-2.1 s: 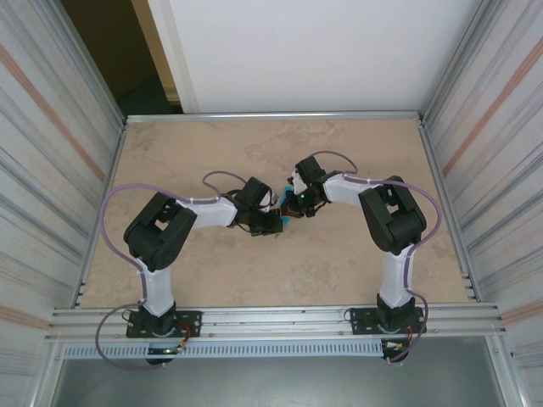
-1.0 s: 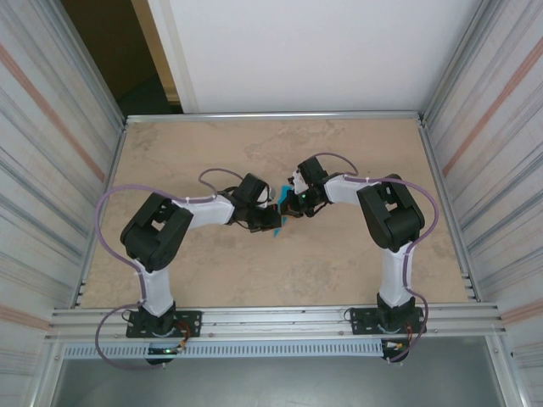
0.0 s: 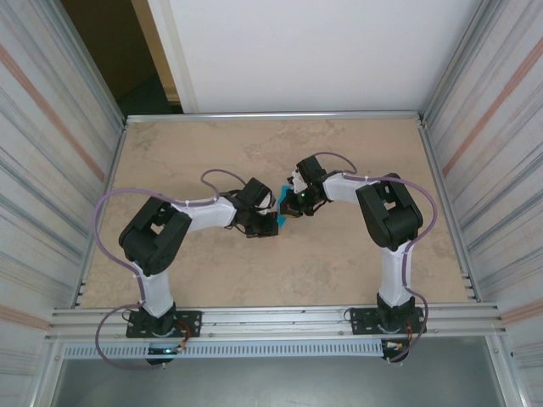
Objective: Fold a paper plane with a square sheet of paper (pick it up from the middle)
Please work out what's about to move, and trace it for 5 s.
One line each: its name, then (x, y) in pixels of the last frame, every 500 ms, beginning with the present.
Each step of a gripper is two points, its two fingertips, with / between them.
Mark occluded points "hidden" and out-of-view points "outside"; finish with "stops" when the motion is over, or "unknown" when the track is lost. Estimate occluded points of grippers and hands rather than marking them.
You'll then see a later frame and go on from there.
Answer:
robot's left gripper: (277, 234)/(277, 234) (273, 237)/(273, 237) (281, 228)/(281, 228) (272, 240)/(273, 240) (281, 221)/(281, 221) (280, 224)/(280, 224) stops
robot's right gripper: (281, 214)/(281, 214) (281, 214)/(281, 214) (281, 214)/(281, 214) (281, 214)/(281, 214) (280, 214)/(280, 214) (282, 212)/(282, 212) (299, 189)/(299, 189) (297, 193)/(305, 194) (286, 202)/(286, 202) (293, 205)/(293, 205) (318, 188)/(318, 188)

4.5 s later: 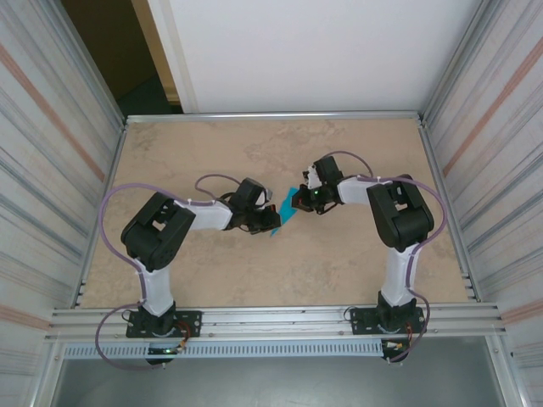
blue paper plane: (291, 206) (291, 206) (291, 206) (291, 206) (291, 207) (291, 208) (291, 208) (292, 208) (286, 205) (257, 196) (260, 208)
robot's left gripper: (280, 226)/(280, 226) (280, 226)/(280, 226) (280, 227)/(280, 227) (280, 227)/(280, 227) (280, 226)/(282, 225) (243, 198)/(256, 193) (217, 214)/(237, 208) (216, 217)/(235, 211) (212, 218)/(231, 210) (210, 223)/(223, 209) (229, 224)/(240, 213)
robot's right gripper: (292, 205)/(292, 205) (318, 188)/(318, 188) (287, 202)/(287, 202) (293, 208)/(293, 208) (321, 183)/(324, 185) (296, 189)/(313, 193) (279, 204)/(298, 206) (291, 204)/(302, 206) (296, 201)/(296, 201) (265, 189)/(265, 189) (270, 201)/(270, 201)

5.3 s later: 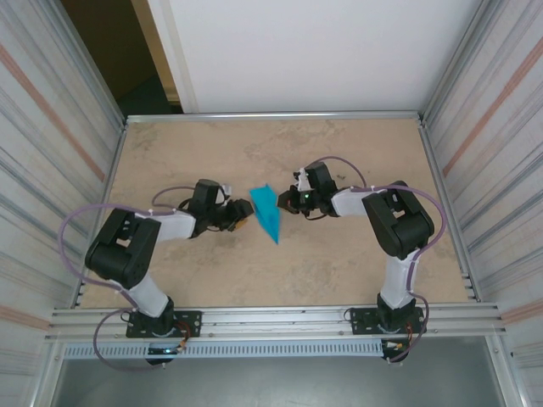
robot's left gripper: (247, 219)/(255, 212) (252, 215)/(257, 210) (261, 211)/(264, 208) (266, 210)/(266, 210) (260, 203)/(260, 203) (258, 210)/(258, 210) stops
robot's right gripper: (276, 204)/(276, 204) (281, 204)/(281, 204) (283, 206)/(284, 206) (285, 206)/(285, 206) (288, 205)/(288, 205) (287, 203)/(288, 203) (284, 200)/(294, 202) (265, 214)/(280, 212) (261, 218)/(281, 216) (257, 221)/(274, 218) (262, 219)/(274, 218)

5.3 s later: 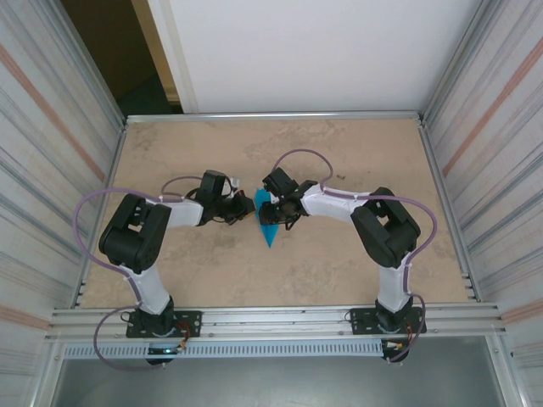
blue paper plane: (268, 213) (268, 213) (271, 207) (278, 195) (283, 189) stops
robot's left gripper: (257, 209)/(257, 209) (257, 209)/(257, 209) (255, 211)/(258, 209) (225, 204)/(236, 196) (220, 212)/(232, 203) (219, 212)/(232, 204) (220, 213)/(232, 204) (219, 213)/(232, 204) (215, 215)/(232, 204) (208, 217)/(230, 204) (190, 197)/(215, 185)
robot's right gripper: (264, 219)/(273, 218) (265, 222)/(274, 221) (267, 220)/(269, 219) (279, 192)/(279, 192) (282, 198)/(285, 198) (282, 198)/(286, 198) (280, 198)/(287, 198) (281, 196)/(289, 196) (281, 195)/(290, 196) (280, 194)/(292, 195) (307, 152)/(330, 158)

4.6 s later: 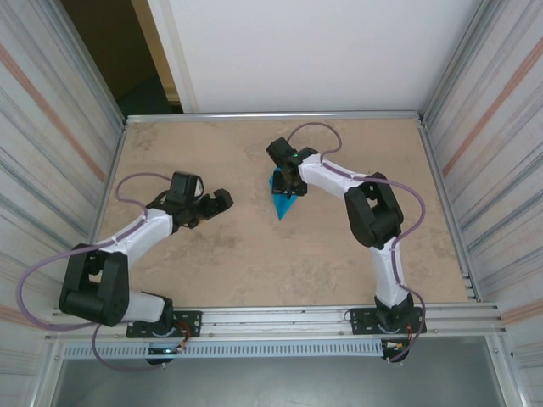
robot's left gripper: (206, 215)/(229, 202) (182, 193)/(207, 181) (178, 189)/(203, 178) (179, 191)/(204, 181) (179, 193)/(204, 182) (179, 193)/(204, 182) (179, 193)/(204, 182) (179, 193)/(205, 183) (180, 193)/(205, 183) (180, 193)/(205, 183) (167, 190)/(195, 181)
robot's right gripper: (280, 190)/(293, 191) (325, 149)/(351, 157) (292, 169)/(316, 173) (278, 188)/(292, 191) (278, 194)/(289, 196) (280, 196)/(287, 197) (278, 198)/(290, 197) (278, 198)/(292, 196) (278, 198)/(293, 195) (278, 192)/(295, 189) (313, 163)/(344, 164)

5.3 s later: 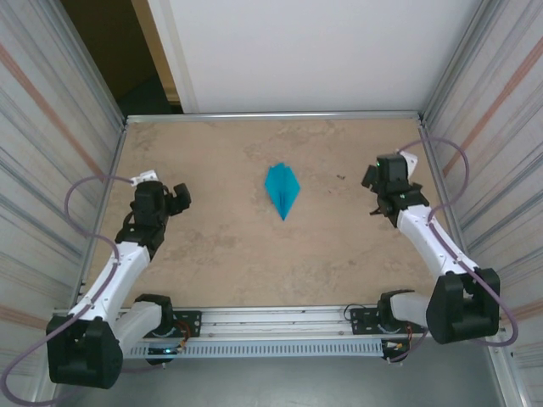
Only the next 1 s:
robot's left gripper: (150, 199)/(180, 189) (156, 197)/(186, 194) (164, 193)/(193, 194)
robot's right gripper: (376, 174)/(406, 186) (381, 196)/(409, 206) (370, 188)/(398, 195)

